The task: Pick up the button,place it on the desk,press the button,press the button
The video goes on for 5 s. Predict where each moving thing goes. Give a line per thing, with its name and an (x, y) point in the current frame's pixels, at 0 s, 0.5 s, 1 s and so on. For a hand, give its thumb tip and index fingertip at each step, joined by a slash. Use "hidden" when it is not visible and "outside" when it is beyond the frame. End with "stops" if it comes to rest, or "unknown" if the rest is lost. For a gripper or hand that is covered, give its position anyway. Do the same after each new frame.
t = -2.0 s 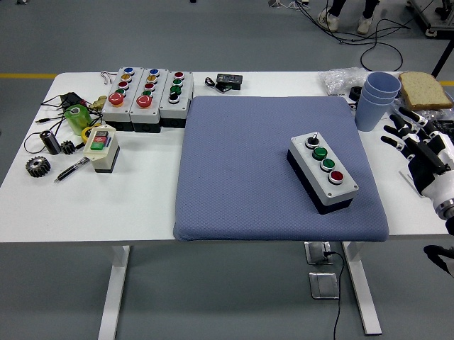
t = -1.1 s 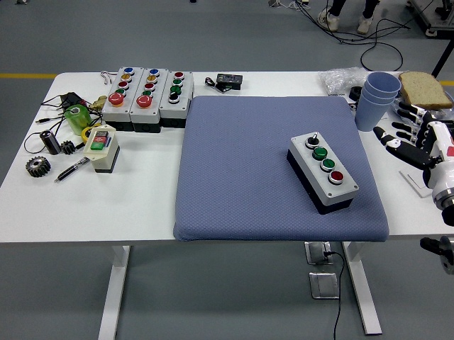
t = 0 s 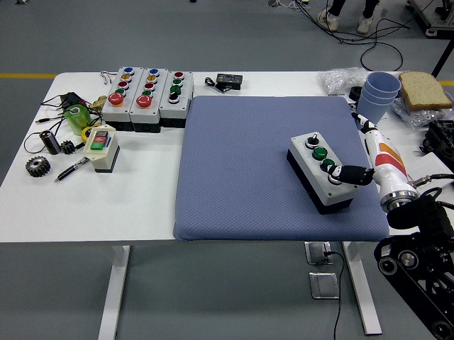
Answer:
grey four-button control box: (322, 173) (322, 173) (322, 173) (328, 171) (329, 172) (314, 157) (266, 171) (261, 184) (265, 183) stops
black and white robot hand: (321, 166)/(353, 114) (311, 176)/(340, 127) (305, 183)/(331, 138) (310, 182)/(338, 142) (315, 186)/(338, 148) (307, 176)/(321, 133) (272, 193)/(262, 147) (265, 205)/(253, 161) (269, 205)/(253, 154) (292, 178)/(287, 116) (293, 188)/(290, 148)

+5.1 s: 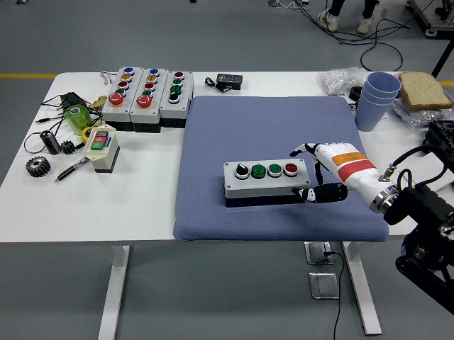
black and white robot hand: (293, 191)/(291, 154) (299, 199)/(294, 165) (297, 202)/(293, 168) (296, 198)/(292, 166) (289, 205)/(287, 173) (273, 197)/(273, 164) (270, 202)/(269, 168) (287, 167)/(291, 128) (353, 103)/(363, 68) (422, 103)/(430, 74) (437, 123)/(435, 84)

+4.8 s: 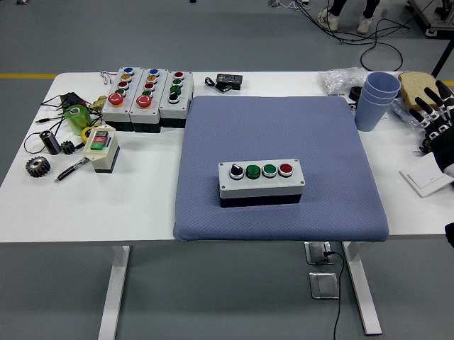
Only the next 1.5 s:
black and white robot hand: (434, 126)/(438, 83) (442, 119)/(432, 86) (446, 118)/(427, 91) (445, 123)/(424, 96)

